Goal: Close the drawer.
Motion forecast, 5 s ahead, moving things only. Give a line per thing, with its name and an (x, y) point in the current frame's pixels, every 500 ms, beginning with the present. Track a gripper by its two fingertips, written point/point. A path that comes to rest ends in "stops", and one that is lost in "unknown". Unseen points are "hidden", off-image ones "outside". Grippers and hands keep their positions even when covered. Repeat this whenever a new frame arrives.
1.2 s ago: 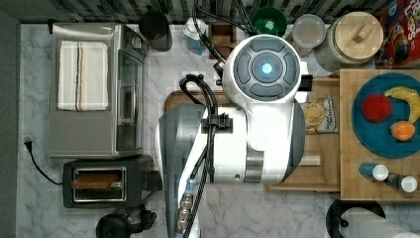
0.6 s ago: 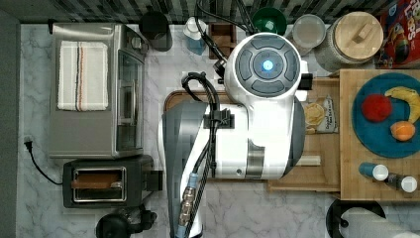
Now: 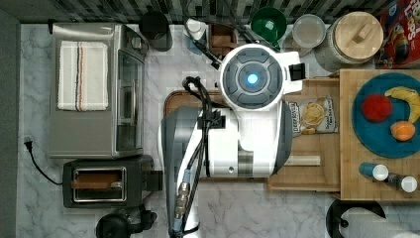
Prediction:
wooden drawer with black handle: (302, 134) (302, 134) (302, 134) (302, 134) (302, 134) (302, 134) (302, 134) (303, 134) (312, 134) (326, 134) (347, 134)
bag of chips: (308, 118) (308, 118) (308, 118) (308, 118) (308, 118) (308, 118) (308, 118) (309, 118) (317, 118) (332, 118) (345, 118)
cream rectangular stick: (301, 160) (301, 160) (301, 160) (301, 160) (301, 160) (301, 160) (301, 160) (302, 160) (311, 160) (325, 160) (339, 160)
gripper: (259, 91)/(229, 69) (231, 103)/(204, 96) (212, 116)/(204, 115) (208, 116)/(203, 117) (220, 121)/(215, 122) (231, 118)/(226, 118) (247, 120)/(241, 120) (257, 114)/(252, 114) (264, 113)/(259, 114) (279, 120)/(274, 120) (297, 128)/(292, 129)

